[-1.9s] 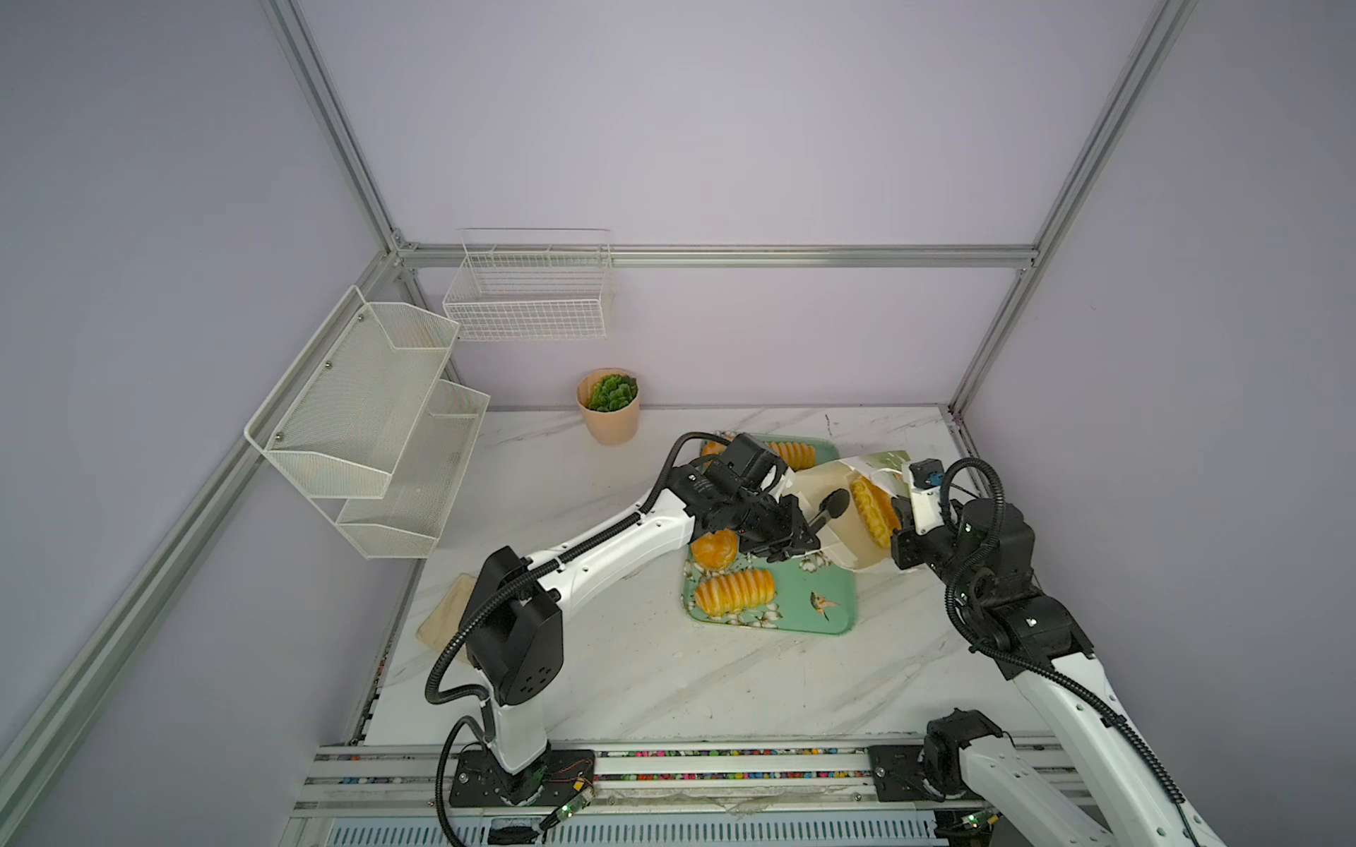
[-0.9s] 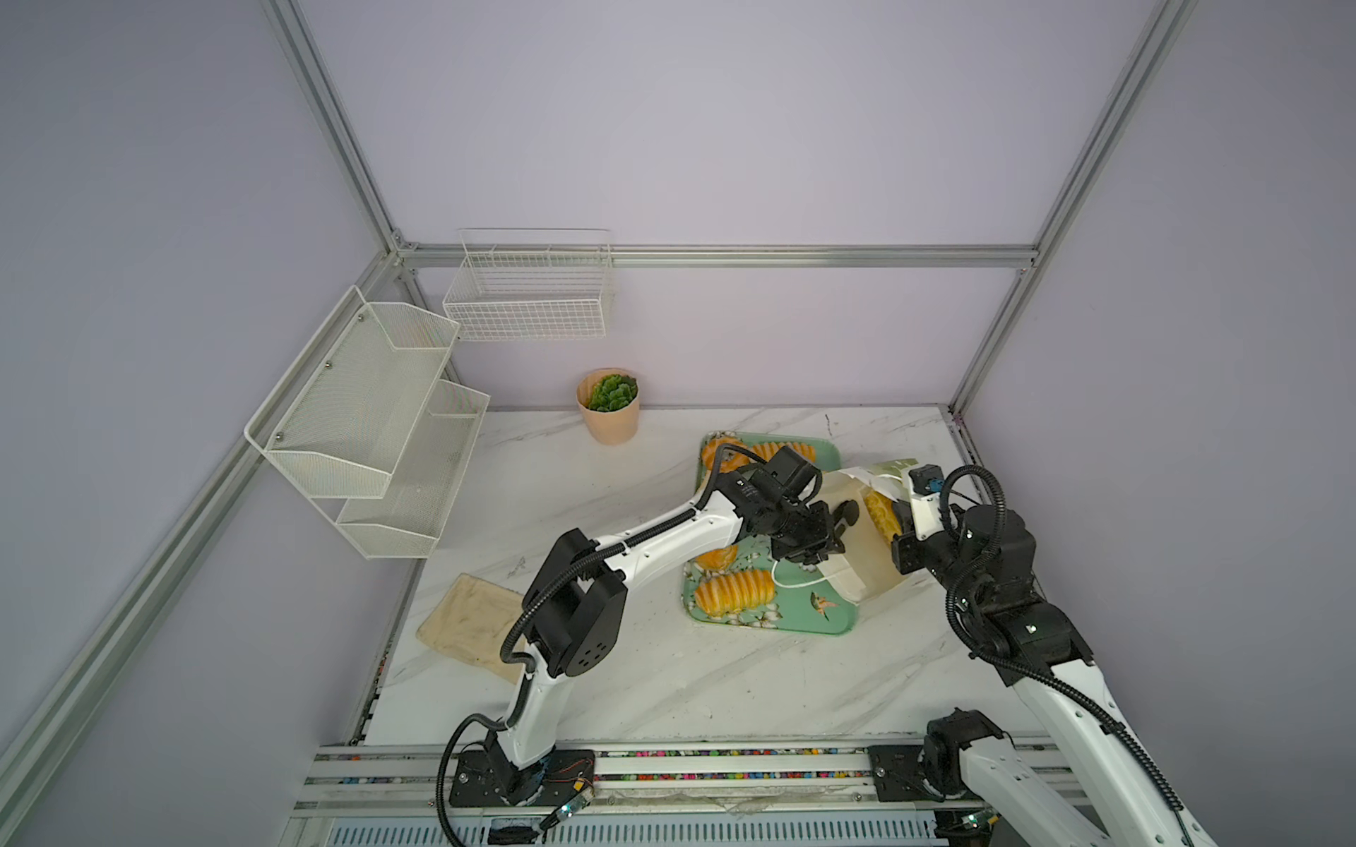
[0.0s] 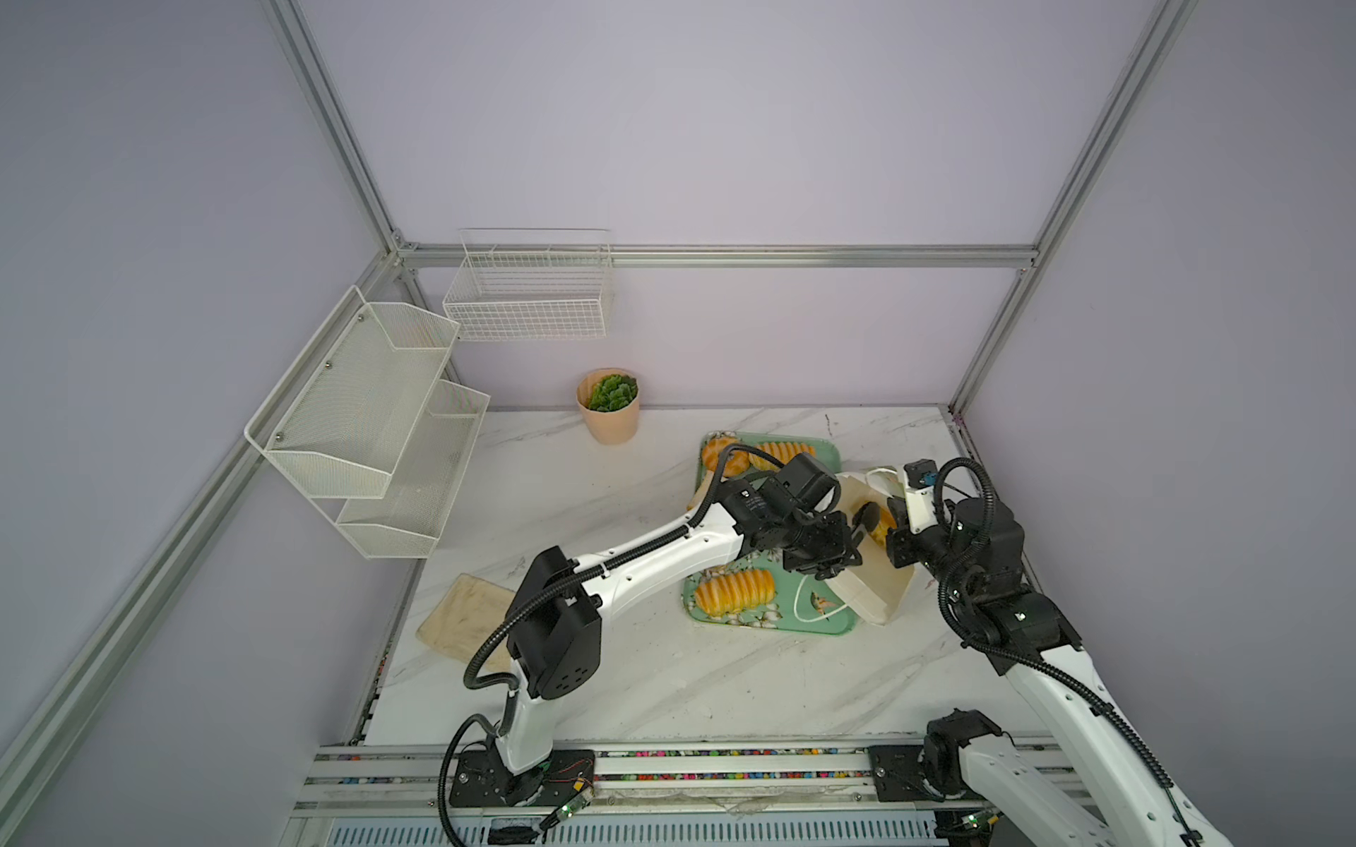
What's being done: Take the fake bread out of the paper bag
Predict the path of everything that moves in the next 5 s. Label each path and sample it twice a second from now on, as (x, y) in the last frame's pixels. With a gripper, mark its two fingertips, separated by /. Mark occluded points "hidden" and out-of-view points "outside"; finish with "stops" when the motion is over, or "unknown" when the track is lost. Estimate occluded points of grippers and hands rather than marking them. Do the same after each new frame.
white paper bag: (873, 544) (873, 543) (871, 536) (871, 531) (869, 531) (867, 531) (867, 531) (868, 530) (874, 521) stops
robot's left gripper: (847, 564)/(860, 561) (859, 573)/(872, 568) (860, 577)/(879, 569) (864, 570)/(884, 560) (867, 555)/(887, 545) (861, 560)/(882, 550) (858, 565)/(878, 554) (857, 575)/(877, 564) (863, 575)/(881, 563) (863, 560)/(875, 554) (839, 541)/(849, 537)

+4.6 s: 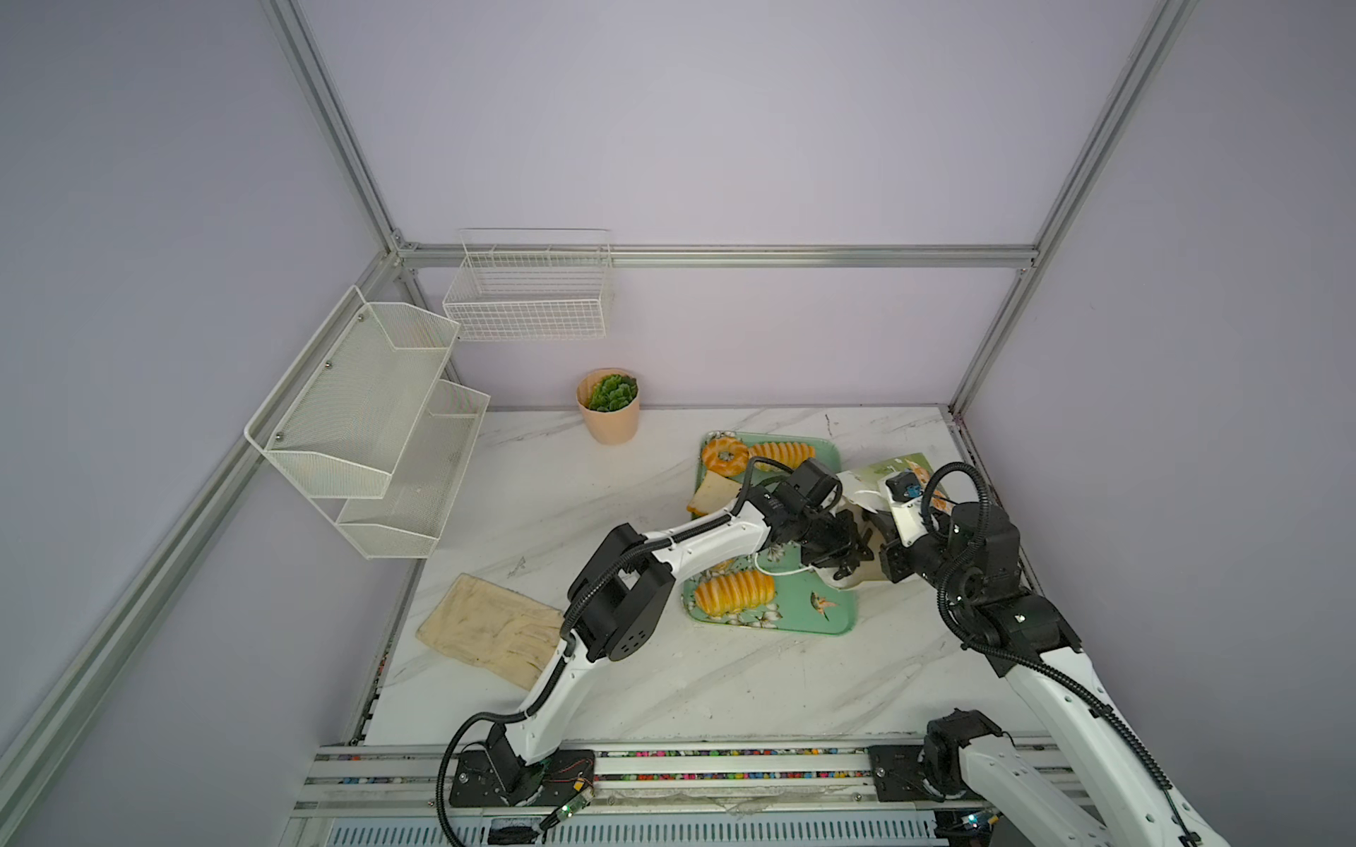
ridged yellow bread loaf: hidden (862, 512) (878, 527) (883, 531) (881, 530) (873, 527) hidden hidden hidden (864, 510) (854, 515)
white paper bag: (877, 517) (873, 512) (866, 539) (864, 544) (866, 542) (867, 535) (871, 526) (877, 516) (877, 512) (867, 510) (856, 510)
black tongs: (852, 540) (828, 519) (830, 533) (843, 553) (855, 567) (857, 563) (855, 553) (854, 546) (854, 544) (837, 538) (820, 548)
robot's left gripper: (863, 559)/(871, 556) (833, 539)/(843, 535) (826, 558)/(836, 555) (845, 586)/(856, 584) (857, 597)/(870, 593) (866, 589)/(884, 579) (861, 578)/(880, 566) (860, 568)/(877, 557) (862, 560)/(871, 556) (835, 560)/(844, 557) (812, 576)/(821, 576)

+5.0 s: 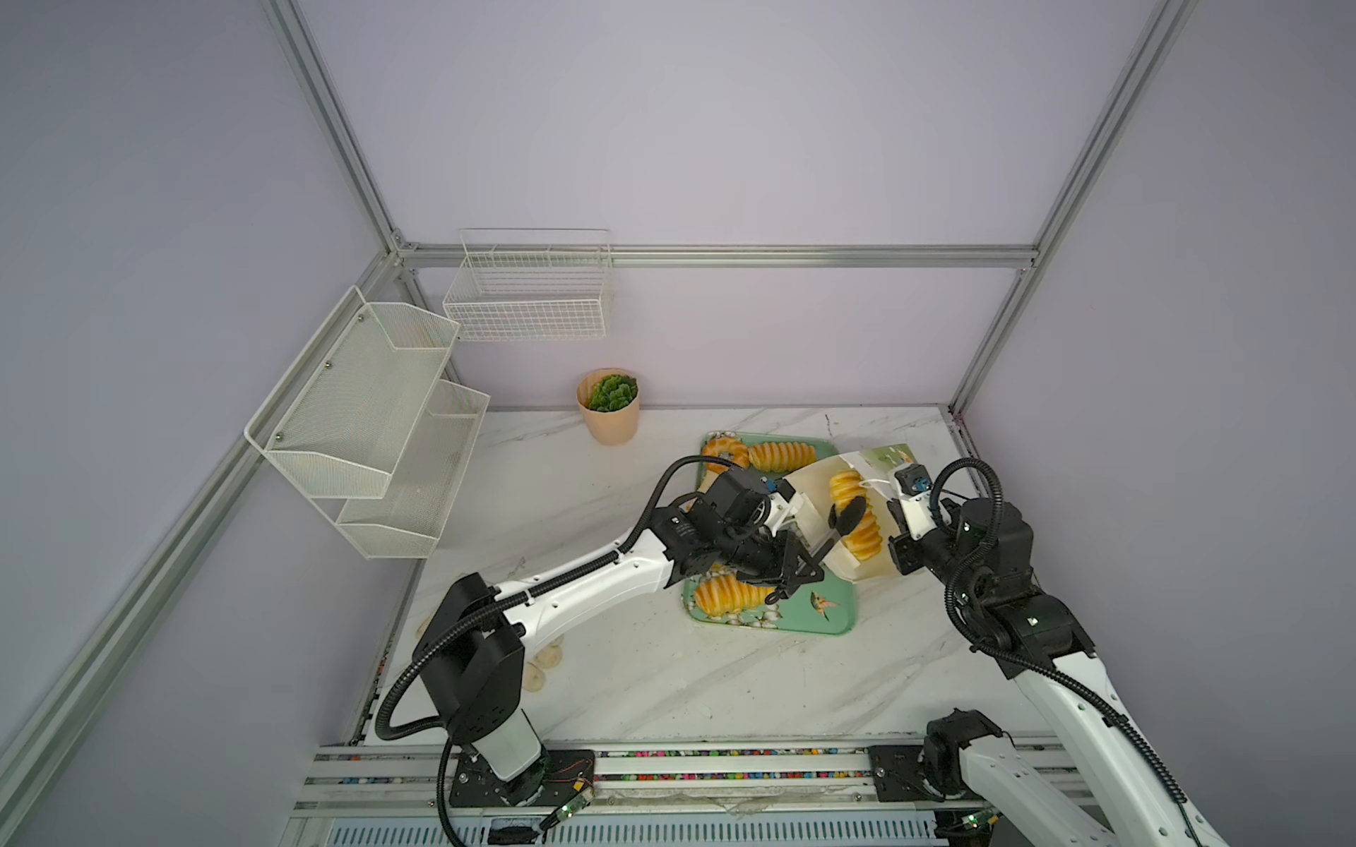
ridged yellow bread loaf: (854, 515) (841, 502) (824, 451) (761, 405) (715, 413) (748, 445) (776, 472) (780, 484) (790, 512) (797, 546) (797, 546)
white paper bag: (856, 510) (847, 504) (856, 500) (860, 491) (859, 443) (880, 437) (896, 432) stops
black tongs: (820, 548) (801, 548) (784, 517) (736, 480) (700, 485) (729, 505) (752, 523) (754, 532) (761, 555) (767, 580) (767, 580)
robot's left gripper: (812, 576)/(821, 576) (790, 578)/(799, 580) (777, 549)/(785, 552) (724, 519)/(734, 523) (696, 526)/(706, 526) (729, 538)/(738, 538) (749, 552)/(758, 552) (750, 560)/(758, 560) (758, 582)/(766, 580) (765, 609)/(773, 607) (760, 612)/(773, 609)
robot's right gripper: (891, 503)/(892, 503) (894, 496)/(895, 496) (899, 493)/(900, 493) (910, 454)/(910, 454) (911, 407)/(912, 407) (931, 400)/(931, 400) (931, 397)/(937, 399) (932, 378)/(964, 390) (938, 370)/(974, 382) (947, 378)/(986, 390) (955, 393)/(995, 405)

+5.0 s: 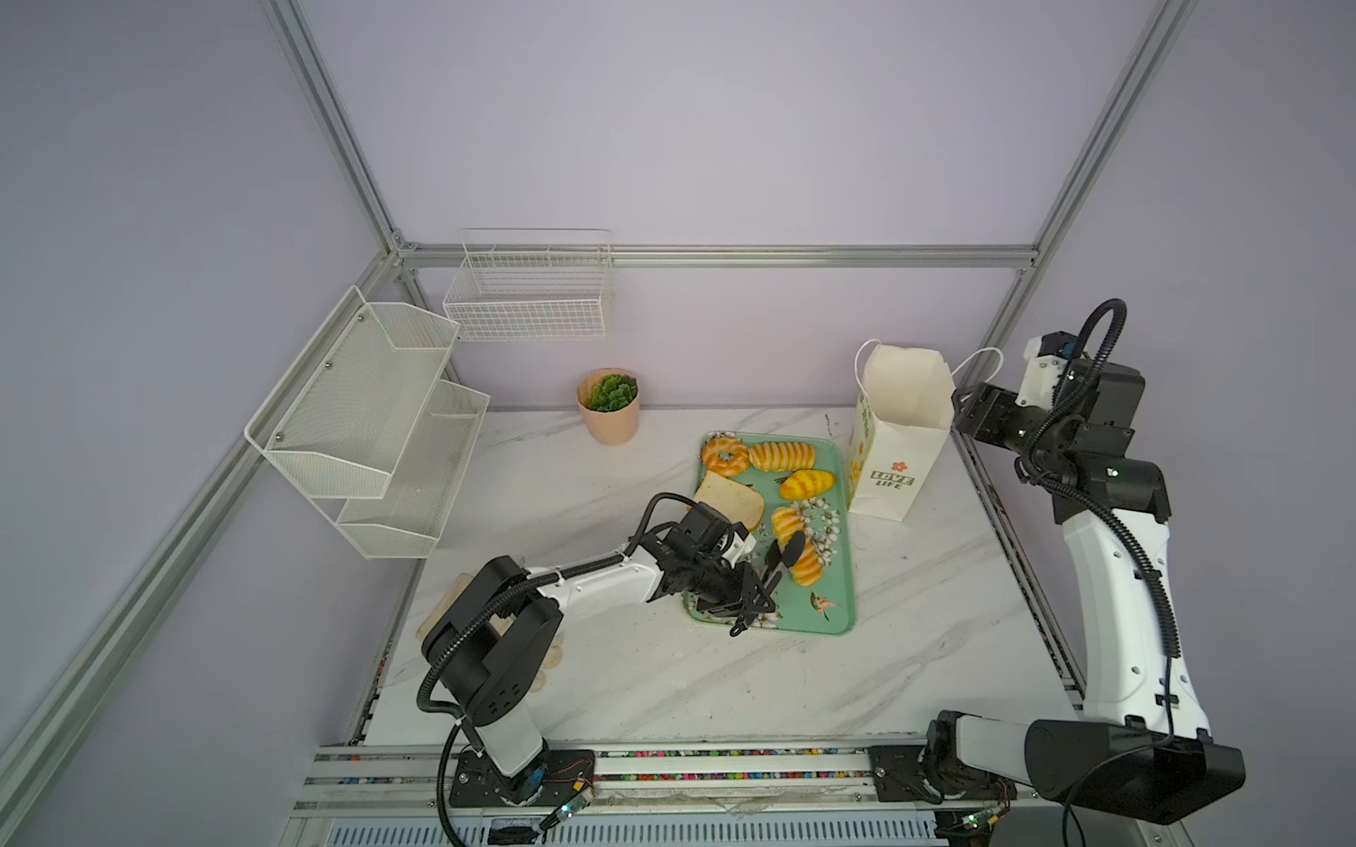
ridged yellow bread loaf: (797, 546) (797, 541) (800, 537) (816, 523) (816, 526) (815, 530) (807, 537) (795, 550) (789, 559) stops
black tongs: (767, 580) (770, 575) (761, 568) (742, 549) (771, 531) (791, 531) (778, 553) (760, 579) (743, 569) (645, 509) (600, 513)
robot's left gripper: (760, 612)/(773, 609) (757, 605)/(775, 603) (744, 597)/(762, 596) (724, 579)/(736, 579) (772, 545)/(783, 545) (787, 549)/(798, 551) (765, 578)/(777, 581) (745, 609)/(757, 612) (737, 598)/(749, 601) (636, 519)/(648, 518) (595, 538)/(606, 535)
robot's right gripper: (955, 393)/(995, 405) (944, 427)/(981, 439) (925, 483)/(960, 495) (917, 511)/(950, 524) (916, 510)/(949, 523) (913, 512)/(945, 526) (913, 512)/(945, 525) (912, 511)/(944, 524) (912, 505)/(943, 518) (928, 506)/(961, 522) (918, 508)/(968, 525)

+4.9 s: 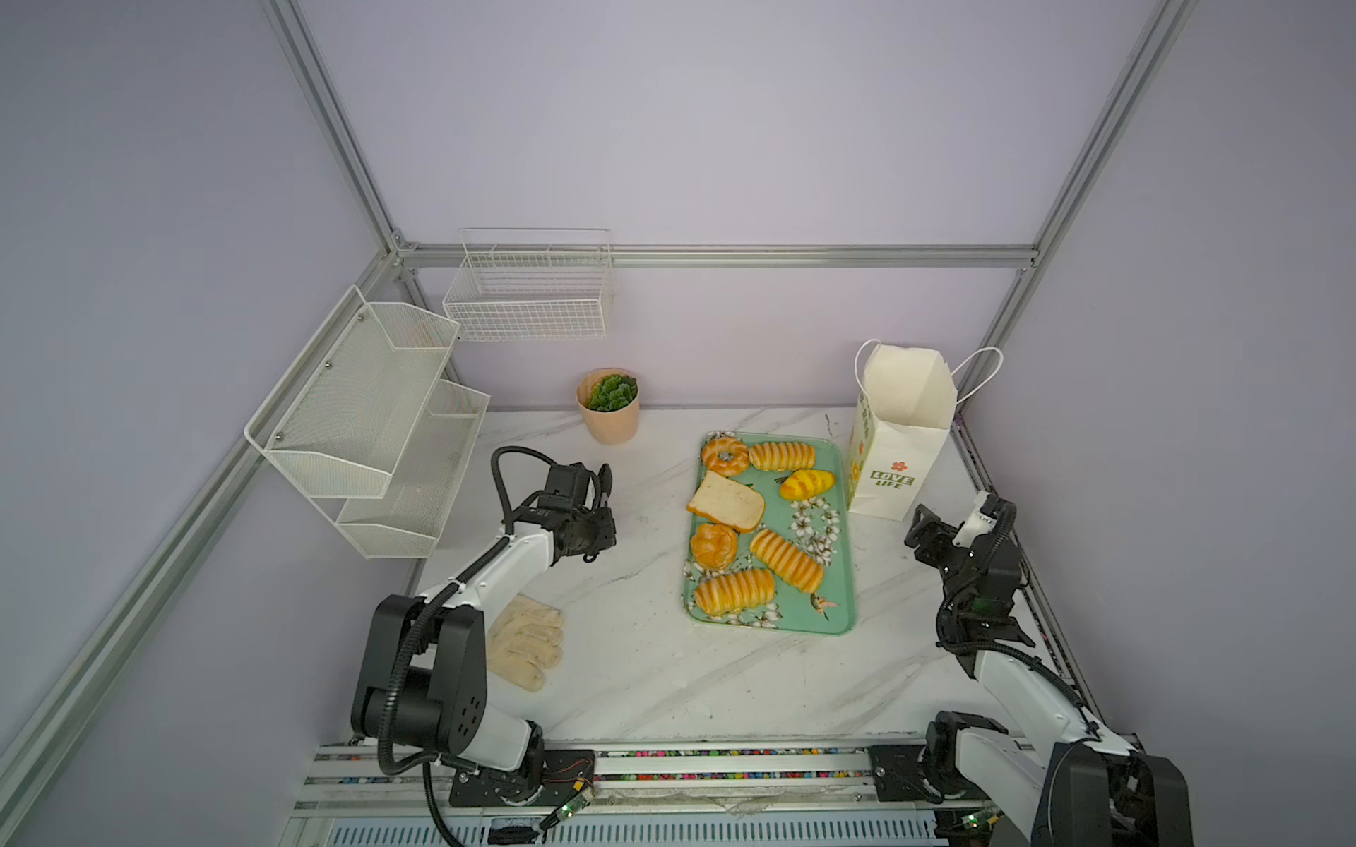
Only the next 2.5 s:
robot's left gripper: (598, 534)/(609, 532) (586, 548)/(610, 544) (566, 540)/(606, 536) (521, 524)/(576, 518) stops
robot's right gripper: (922, 508)/(963, 524) (905, 507)/(956, 518) (893, 501)/(944, 508) (885, 499)/(934, 506) (878, 479)/(927, 486) (874, 482)/(923, 489)

